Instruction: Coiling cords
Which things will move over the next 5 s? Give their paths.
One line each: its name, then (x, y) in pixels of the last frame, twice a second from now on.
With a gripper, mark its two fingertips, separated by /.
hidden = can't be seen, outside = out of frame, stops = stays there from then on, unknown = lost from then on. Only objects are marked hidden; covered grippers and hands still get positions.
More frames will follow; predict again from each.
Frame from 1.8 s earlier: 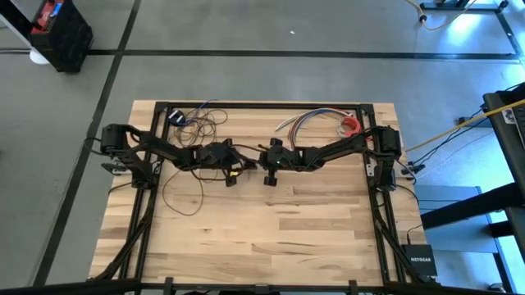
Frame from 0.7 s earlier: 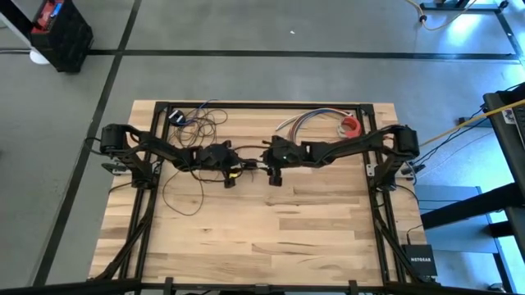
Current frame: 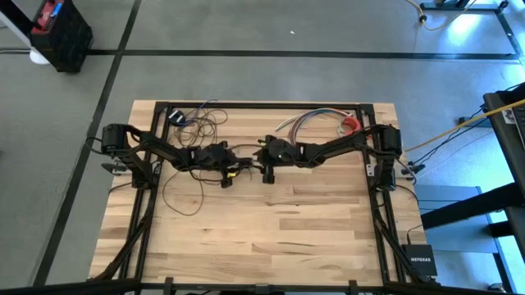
robot's left gripper: (241, 163)/(242, 169) (241, 163)/(242, 169) (242, 162)/(243, 168) (242, 161)/(243, 167) (241, 159)/(242, 171) (243, 145)/(245, 159) (243, 155)/(245, 167) (246, 155)/(248, 167) (249, 160)/(250, 167) (245, 161)/(246, 167) (251, 155)/(252, 162)
robot's right gripper: (252, 166)/(253, 155) (250, 171)/(250, 160) (249, 168)/(248, 161) (249, 166)/(249, 160) (250, 167)/(250, 160) (250, 166)/(250, 160) (250, 165)/(250, 158) (250, 165)/(250, 158) (250, 166)/(250, 158) (253, 163)/(253, 152) (264, 162)/(264, 151)

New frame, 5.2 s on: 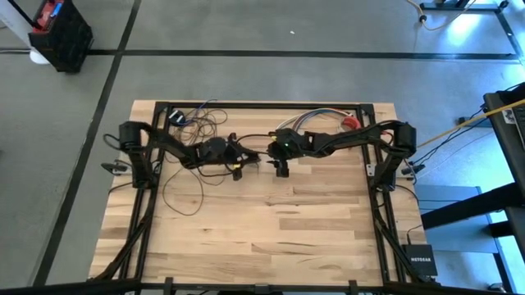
robot's right gripper: (267, 162)/(267, 152) (270, 162)/(270, 152) (268, 168)/(268, 158) (256, 173)/(259, 163) (253, 173)/(255, 167) (258, 164)/(258, 164) (259, 167)/(259, 166) (257, 171)/(259, 164) (271, 168)/(274, 158) (261, 168)/(264, 159) (262, 168)/(265, 159)

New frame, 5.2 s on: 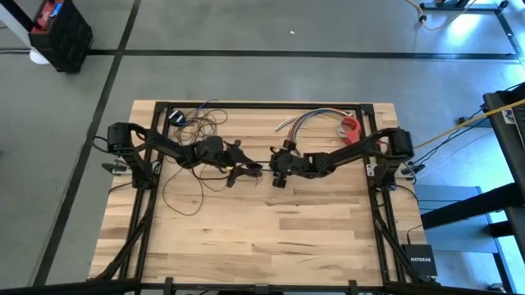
robot's right gripper: (269, 166)/(271, 156) (268, 183)/(269, 173) (258, 188)/(261, 179) (269, 176)/(269, 175) (263, 178)/(264, 178) (260, 175)/(261, 174) (257, 172)/(258, 171) (249, 169)/(249, 168) (247, 171)/(247, 171) (246, 174)/(248, 172) (254, 178)/(257, 170)

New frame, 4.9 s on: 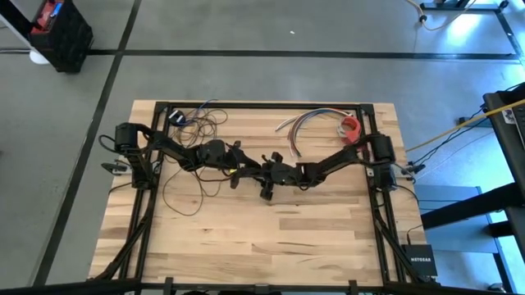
robot's left gripper: (257, 167)/(257, 173) (258, 166)/(258, 173) (259, 169)/(259, 175) (259, 170)/(258, 177) (257, 173)/(256, 179) (257, 173)/(256, 180) (257, 173)/(256, 179) (258, 169)/(258, 176) (250, 158)/(251, 169) (251, 166)/(251, 175) (247, 171)/(248, 177)
robot's right gripper: (253, 178)/(256, 170) (269, 173)/(272, 164) (259, 173)/(261, 165) (259, 173)/(260, 165) (258, 172)/(258, 164) (262, 174)/(263, 161) (256, 176)/(256, 166) stops

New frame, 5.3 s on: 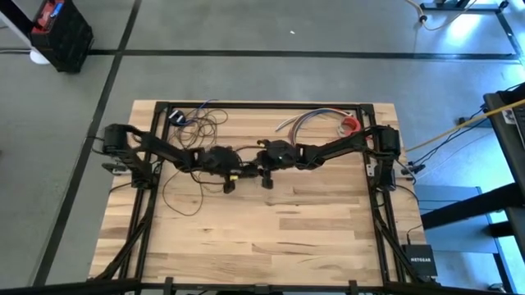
robot's right gripper: (250, 172)/(251, 165) (249, 172)/(249, 160) (253, 178)/(252, 166) (251, 177)/(250, 165) (252, 178)/(251, 165) (252, 178)/(251, 165) (251, 175)/(250, 163) (261, 179)/(259, 167) (253, 180)/(251, 168) stops

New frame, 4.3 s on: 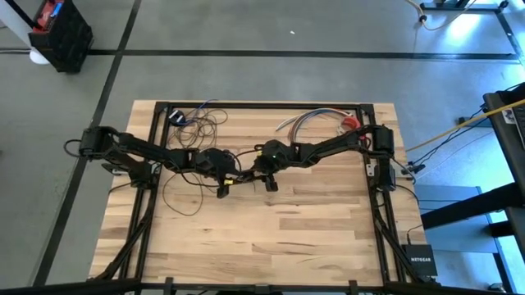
robot's left gripper: (242, 177)/(242, 184) (241, 167)/(243, 174) (245, 169)/(246, 175) (248, 166)/(249, 172) (246, 163)/(247, 176) (244, 169)/(246, 181) (247, 175)/(248, 181) stops

